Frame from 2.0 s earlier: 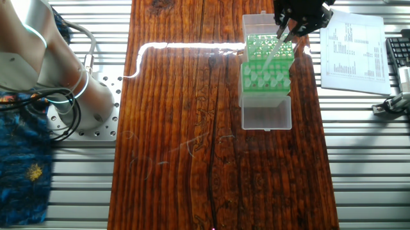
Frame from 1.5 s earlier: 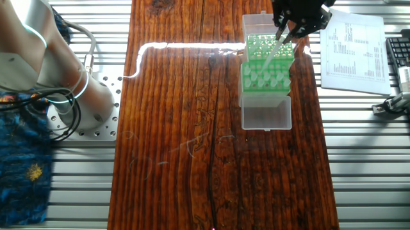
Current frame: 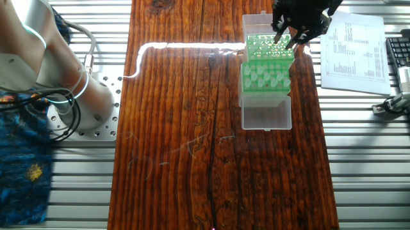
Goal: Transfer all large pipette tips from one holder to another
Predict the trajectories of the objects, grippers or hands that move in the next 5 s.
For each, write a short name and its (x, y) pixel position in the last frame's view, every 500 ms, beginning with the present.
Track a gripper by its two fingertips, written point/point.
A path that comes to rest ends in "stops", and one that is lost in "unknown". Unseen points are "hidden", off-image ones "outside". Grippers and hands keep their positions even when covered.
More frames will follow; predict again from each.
gripper: (277, 42)/(284, 46) (281, 36)/(288, 40) (273, 37)/(279, 41) (270, 35)/(275, 41) (267, 40)/(271, 45) (268, 41)/(270, 47) (268, 42)/(270, 48) (267, 44)/(270, 49) stops

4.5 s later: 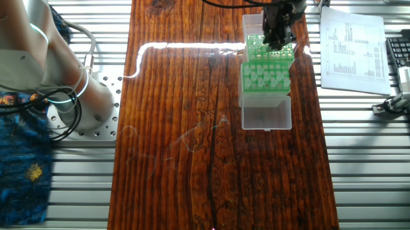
large translucent pipette tip: (262, 54) (262, 54) (262, 54) (262, 54) (263, 53) (264, 51) (266, 50) (271, 44) (274, 35) (278, 26) (281, 27)
gripper: (266, 45)/(268, 51) (265, 45)/(268, 51) (264, 46)/(267, 51) (265, 47)/(266, 50) (265, 46)/(266, 48) (268, 41)/(269, 44) (271, 39)/(273, 41) (277, 31)/(278, 33) (280, 19)/(282, 22) (284, 9)/(286, 11) (286, 10)/(289, 13)

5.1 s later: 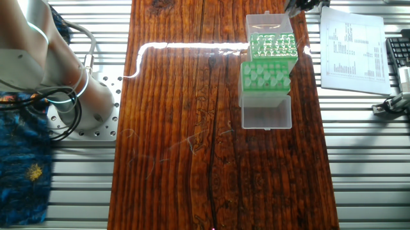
large translucent pipette tip: (281, 27) (284, 37) (286, 46) (284, 51) (283, 55) (282, 57) (280, 59) (274, 68) (270, 72) stops
gripper: (287, 12)/(289, 15) (289, 24)/(292, 27) (293, 31)/(295, 33) (289, 36)/(292, 38) (289, 39)/(292, 41) (289, 40)/(292, 42) (287, 41)/(290, 44) (285, 40)/(292, 45) (286, 31)/(292, 37) (274, 33)/(278, 38) (270, 31)/(274, 37)

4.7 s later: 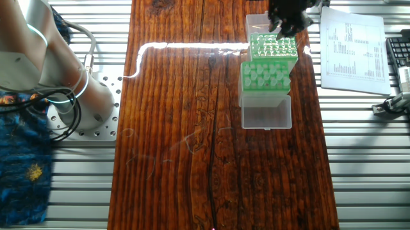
gripper: (270, 32)/(275, 38) (268, 32)/(272, 38) (265, 36)/(269, 41) (265, 36)/(269, 42) (262, 38)/(266, 43) (261, 39)/(265, 44) (261, 39)/(265, 44) (261, 39)/(264, 44) (261, 41)/(263, 43) (261, 39)/(263, 41) (265, 36)/(266, 38)

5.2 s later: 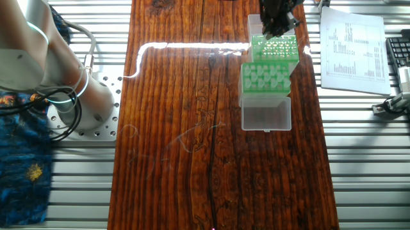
large translucent pipette tip: (261, 47) (266, 41) (269, 34) (278, 24) (286, 18) (295, 27) (302, 40) (301, 50) (297, 54) stops
gripper: (266, 35)/(268, 37) (271, 27)/(273, 29) (275, 19)/(277, 22) (284, 10)/(287, 12) (294, 3)/(297, 6) (303, 15)/(305, 18) (308, 26)/(311, 28) (307, 35)/(311, 37) (304, 37)/(308, 39) (301, 38)/(305, 40) (301, 39)/(304, 41)

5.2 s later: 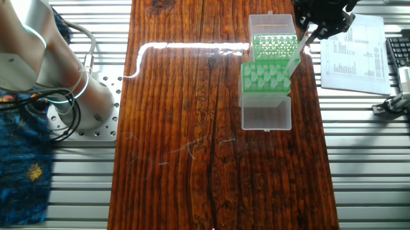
large translucent pipette tip: (295, 57) (291, 61) (281, 76) stops
gripper: (301, 39)/(304, 41) (299, 41)/(303, 43) (297, 39)/(305, 43) (289, 28)/(295, 33) (277, 28)/(282, 33) (266, 30)/(271, 35) (261, 38)/(265, 42) (261, 40)/(266, 45) (260, 42)/(265, 47) (258, 43)/(262, 48) (257, 45)/(262, 50)

